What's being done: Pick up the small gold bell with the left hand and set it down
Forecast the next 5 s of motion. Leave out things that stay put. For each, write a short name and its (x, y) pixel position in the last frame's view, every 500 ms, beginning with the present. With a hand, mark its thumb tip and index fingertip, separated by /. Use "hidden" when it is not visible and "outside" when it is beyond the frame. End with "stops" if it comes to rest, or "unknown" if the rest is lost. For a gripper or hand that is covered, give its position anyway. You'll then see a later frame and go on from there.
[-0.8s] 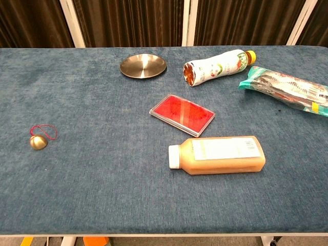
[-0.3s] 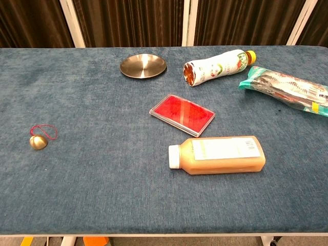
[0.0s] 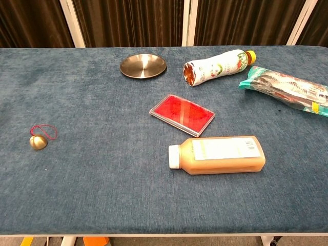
small gold bell with red cord: (39, 141) (39, 141) (39, 141) (39, 141) (39, 141) (39, 141) (39, 141) (39, 141) (39, 141) (39, 140) (36, 130)
left robot hand: outside (0, 143)/(11, 106) (12, 150)/(30, 115) (23, 150)/(42, 121) (30, 142)/(43, 125) (34, 139)/(42, 128) (34, 137)/(40, 129) (35, 137)/(37, 130) (34, 136)/(35, 131) (35, 135)/(31, 132) (33, 125)/(27, 122)

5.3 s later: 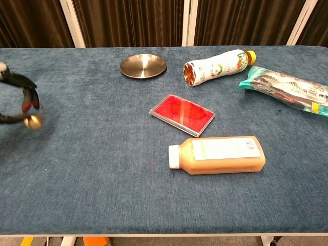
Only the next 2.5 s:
small gold bell with red cord: (33, 120) (21, 104) (11, 86) (34, 110) (42, 120) (43, 123)
left robot hand: (30, 116)/(25, 112) (19, 97)/(13, 94) (10, 80)/(3, 77) (33, 105)/(27, 102) (41, 115)/(41, 107) (42, 119)/(50, 103)

